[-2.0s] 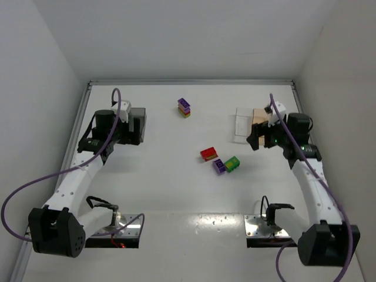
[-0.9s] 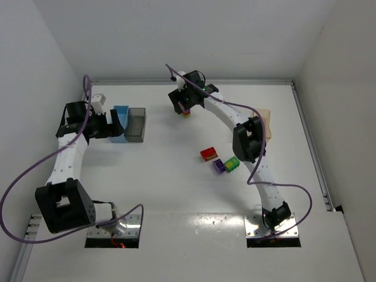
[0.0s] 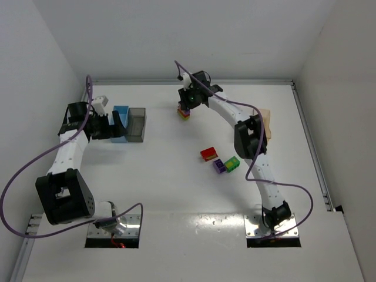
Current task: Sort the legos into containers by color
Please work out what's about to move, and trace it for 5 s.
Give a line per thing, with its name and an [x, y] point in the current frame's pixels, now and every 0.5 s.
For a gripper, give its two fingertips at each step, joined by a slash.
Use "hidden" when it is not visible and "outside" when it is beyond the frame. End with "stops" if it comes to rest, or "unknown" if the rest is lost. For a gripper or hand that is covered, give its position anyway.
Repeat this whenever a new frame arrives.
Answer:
purple sloped lego brick: [183, 105] [189, 103] [175, 122] [173, 123] [172, 122] [185, 110] [251, 106] hidden hidden [259, 133] [259, 133]
purple rounded lego brick: [184, 110] [187, 108] [174, 127] [171, 129] [169, 129] [168, 137] [163, 131] [163, 128] [167, 132] [172, 136] [177, 140]
red rounded lego brick: [184, 113] [184, 112] [171, 131] [169, 133] [167, 134] [167, 142] [162, 136] [162, 133] [166, 137] [170, 141] [175, 145]
lime green lego brick: [183, 116] [181, 115] [170, 136] [167, 138] [166, 139] [166, 147] [162, 142] [161, 139] [165, 142] [169, 146] [174, 150]
robot's left gripper: [110, 134]/[127, 132] [143, 142]/[154, 146] [159, 136]/[162, 140] [163, 135]/[164, 137] [164, 136]/[164, 137] [162, 144]/[163, 145] [157, 138]/[160, 140] [156, 135]/[160, 137] [156, 134]/[160, 137] [165, 141]/[167, 145] [171, 145]/[172, 148]
robot's right gripper: [183, 108]/[187, 106] [188, 105]/[189, 106] [177, 124]/[177, 125] [173, 126]/[172, 127] [171, 126]/[171, 126] [184, 113]/[184, 113] [248, 109]/[253, 109] [260, 125]/[265, 125] [255, 126]/[269, 127] [221, 108]/[227, 106] [188, 136]/[188, 132]

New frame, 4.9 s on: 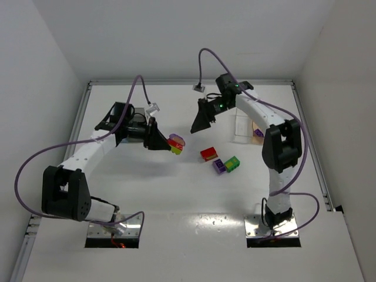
purple rounded lego brick: [177, 139] [178, 141] [179, 142] [215, 122] [248, 117] [259, 122] [259, 123] hidden hidden hidden hidden
red rounded lego brick: [175, 145] [176, 145] [177, 146] [175, 149] [173, 146] [172, 144] [175, 147] [179, 148] [180, 146] [181, 148] [195, 128]
robot's left gripper: [170, 144]/[171, 148] [172, 146]/[173, 148] [173, 147]/[173, 150] [171, 152]/[171, 155] [168, 145]/[170, 149] [167, 145]/[169, 148] [169, 146]/[171, 150] [174, 149]/[175, 152] [176, 147]/[176, 150] [177, 148]/[177, 151] [177, 155]/[177, 158]
robot's right gripper: [191, 131]/[192, 128] [184, 145]/[183, 140] [180, 146]/[180, 143] [209, 119]/[210, 117] [253, 113]/[258, 112] [255, 124]/[265, 123] [227, 107]/[233, 105] [189, 136]/[188, 134] [182, 148]/[181, 145] [180, 151]/[180, 149] [190, 130]/[189, 129]

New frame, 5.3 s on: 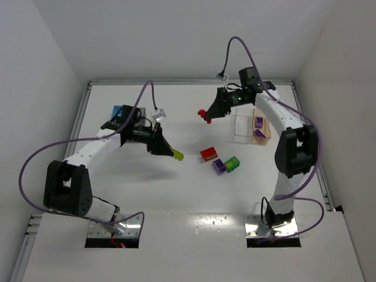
red rounded lego brick: [204, 116] [210, 115] [210, 114] [218, 113] [247, 115] [244, 129] [241, 132] stops
lime green lego brick: [176, 154] [138, 123] [119, 126] [121, 128] [122, 126] hidden [122, 126] [122, 126] [122, 126] [122, 126] hidden
red curved lego brick: [211, 157] [211, 157] [211, 157] [211, 157] [211, 157] [211, 157] [211, 157] [211, 157] [211, 157] [211, 149] [207, 127]
lime green lego brick: [210, 156] [210, 156] [210, 156] [210, 156] [210, 156] [210, 156] [210, 156] hidden hidden [208, 147] [203, 125]
red rectangular lego brick: [208, 153] [208, 153] [208, 153] [208, 153] [208, 153] [208, 153] [208, 153] hidden hidden [206, 145] [197, 122]
robot's left gripper: [172, 150]/[173, 153] [125, 121]/[132, 122] [111, 124]/[118, 124] [109, 126]/[125, 125] [144, 116]/[157, 121] [159, 125]/[171, 134] [188, 146]/[195, 157] [204, 146]/[211, 158] [206, 151]/[211, 160] [206, 152]/[210, 157] [198, 125]/[199, 127]
robot's right gripper: [204, 118]/[204, 116] [209, 116]/[211, 114] [208, 115]/[211, 114] [211, 114]/[214, 112] [247, 114]/[252, 114] [242, 128]/[249, 128] [240, 120]/[251, 120] [256, 111]/[268, 112] [261, 115]/[272, 116] [256, 116]/[265, 117] [227, 127]/[228, 127]

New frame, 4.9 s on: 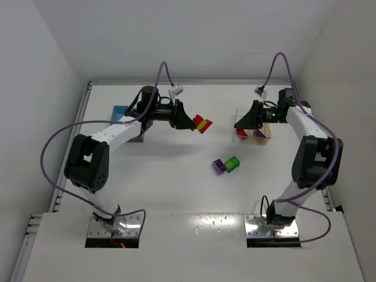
red curved lego brick: [206, 126] [211, 128] [210, 126] [209, 127] [209, 128] [209, 133] [208, 133] [207, 134] [213, 133] [234, 124] [242, 121]
lime green lego brick: [201, 125] [205, 125] [204, 124] [203, 124] [203, 125] [203, 130] [203, 130] [200, 126] [190, 115] [177, 104] [177, 107]
red rectangular lego brick: [196, 122] [199, 123] [198, 122] [197, 122] [197, 123] [198, 128] [197, 128] [195, 124] [184, 114] [171, 102] [171, 106]
robot's left gripper: [196, 125]/[198, 127] [200, 125]/[199, 126] [200, 125]/[199, 126] [198, 125]/[197, 126] [198, 126]/[197, 127] [199, 131]/[199, 132] [197, 130]/[197, 131] [196, 129]/[196, 130] [178, 109]/[178, 110] [170, 105]/[173, 107] [166, 108]/[170, 110]
robot's right gripper: [234, 126]/[236, 127] [214, 131]/[213, 130] [211, 131]/[209, 129] [211, 137]/[209, 134] [209, 140]/[208, 136] [205, 131]/[205, 127] [205, 131]/[205, 128] [205, 132]/[205, 130] [207, 138]/[207, 136] [233, 120]/[238, 119] [239, 123]/[250, 120]

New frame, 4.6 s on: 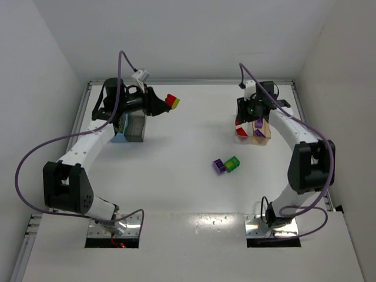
lime green lego brick: [176, 103] [178, 108] [184, 115] [192, 123] [194, 127] [197, 135] [217, 134] [248, 122] [264, 119] [264, 118] [223, 106]
red rectangular lego brick: [170, 102] [172, 107] [178, 113] [187, 120] [189, 124] [177, 112] [189, 109] [227, 121] [244, 124] [243, 130] [243, 130]
robot's left gripper: [168, 104]/[171, 107] [166, 109]/[170, 111] [178, 116]/[179, 118] [186, 122]/[186, 124] [190, 127]/[190, 129] [178, 115]/[178, 116] [188, 115]/[191, 116] [227, 118]/[231, 119] [243, 125]/[247, 126] [241, 119]/[250, 122] [153, 48]/[167, 48]
robot's right gripper: [237, 119]/[243, 118] [238, 122]/[251, 120] [209, 115]/[214, 110] [195, 126]/[196, 121] [192, 126]/[192, 124] [193, 133]/[193, 130] [215, 130]/[217, 126] [256, 117]/[261, 115] [266, 116]/[272, 115] [265, 116]/[270, 115] [230, 101]/[235, 100]

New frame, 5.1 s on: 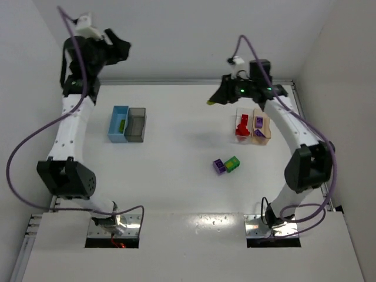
lime green lego brick: [122, 126] [122, 126] [122, 126] hidden hidden [122, 119] stops
lime green lego brick: [211, 102] [143, 114] [119, 118] hidden hidden [119, 132] stops
purple rectangular lego block: [219, 166] [219, 166] hidden hidden hidden [219, 166] [219, 166] [219, 166] [225, 172] [227, 176] [228, 177]
robot's left gripper: [118, 47]/[132, 44] [86, 93]/[99, 87] [81, 96]/[93, 90] [78, 100]/[90, 93] [81, 101]/[92, 95] [119, 100]/[131, 99] [197, 150]/[201, 161] [215, 162]/[210, 173] [223, 159]/[217, 170] [226, 166]/[219, 177] [234, 167]/[225, 179]
robot's right gripper: [211, 99]/[215, 97] [136, 109]/[140, 107] [115, 115]/[118, 112] [115, 126]/[119, 123] [109, 127]/[118, 119] [163, 83]/[175, 78] [238, 126]/[253, 118] [261, 141]/[278, 137] [273, 138]/[288, 140] [280, 140]/[294, 145] [285, 143]/[297, 149]

